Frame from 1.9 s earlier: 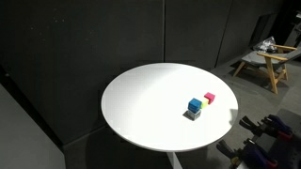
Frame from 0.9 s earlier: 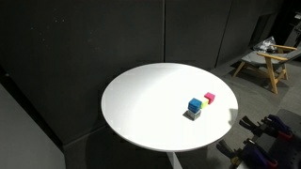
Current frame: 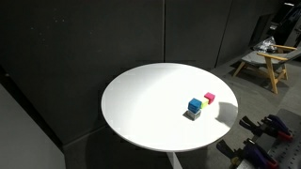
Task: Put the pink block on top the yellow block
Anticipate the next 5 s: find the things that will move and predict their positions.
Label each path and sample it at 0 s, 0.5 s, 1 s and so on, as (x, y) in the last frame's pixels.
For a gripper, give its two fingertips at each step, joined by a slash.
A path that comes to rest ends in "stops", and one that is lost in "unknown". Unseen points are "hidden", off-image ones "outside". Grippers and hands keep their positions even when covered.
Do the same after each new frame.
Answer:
gripper: (281, 33)/(270, 36) (263, 43)/(254, 46) (252, 52)/(243, 56) (247, 59)/(239, 63) (247, 59)/(239, 63) (247, 59)/(239, 64) (245, 62)/(237, 67) (241, 65)/(233, 69) (237, 69)/(229, 74) (232, 73)/(224, 79) (228, 79)/(220, 85)

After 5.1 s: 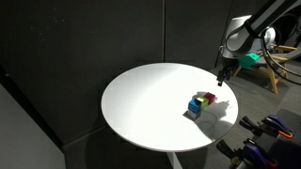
gripper: (227, 80)/(220, 86) (225, 84)/(218, 89) (222, 85)/(215, 91) (220, 86)/(213, 92) (218, 87)/(211, 92) (217, 88)/(211, 94) (217, 89)/(210, 95) (216, 89)/(209, 95) stops

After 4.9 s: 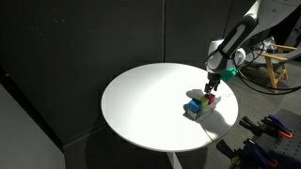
pink block: (209, 98) (209, 98) (209, 98) (209, 98) (210, 98) (210, 98) (211, 97) (212, 95) (213, 90) (214, 84) (213, 80)
gripper: (215, 91)/(209, 96) (215, 91)/(208, 97) (215, 92)/(208, 97) (216, 92)/(209, 97) (216, 93)/(209, 98) (214, 95)/(210, 98) (215, 94)/(211, 97) (217, 92)/(213, 95) (218, 88)/(214, 91) (219, 81)/(214, 84) (218, 77)/(213, 80)

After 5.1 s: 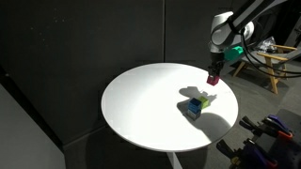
pink block: (213, 80) (211, 81) (211, 83) (210, 85) (209, 87) (209, 89) (207, 89) (205, 90) (205, 91) stops
gripper: (218, 77)/(213, 80) (216, 77)/(212, 81) (215, 80)/(211, 83) (215, 82)/(211, 86) (214, 84)/(210, 87) (214, 85)/(209, 89) (212, 86)/(207, 90) (210, 86)/(206, 90) (210, 88)/(205, 91) (210, 89)/(205, 93) (210, 90)/(205, 94)

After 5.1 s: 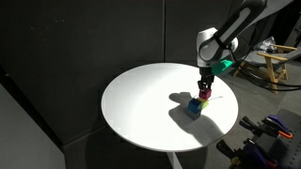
gripper: (210, 90)/(205, 94) (209, 90)/(204, 94) (209, 91)/(204, 95) (210, 91)/(203, 95) (211, 89)/(202, 95) (211, 87)/(202, 93) (210, 82)/(202, 88) (213, 79)/(204, 84) (220, 75)/(210, 80) (223, 68)/(212, 73) (226, 62)/(215, 66)

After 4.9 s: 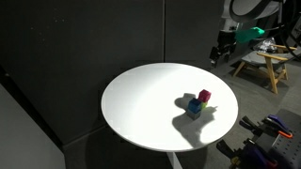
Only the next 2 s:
gripper: (226, 63)/(214, 67) (230, 60)/(219, 63) (237, 57)/(226, 61) stops

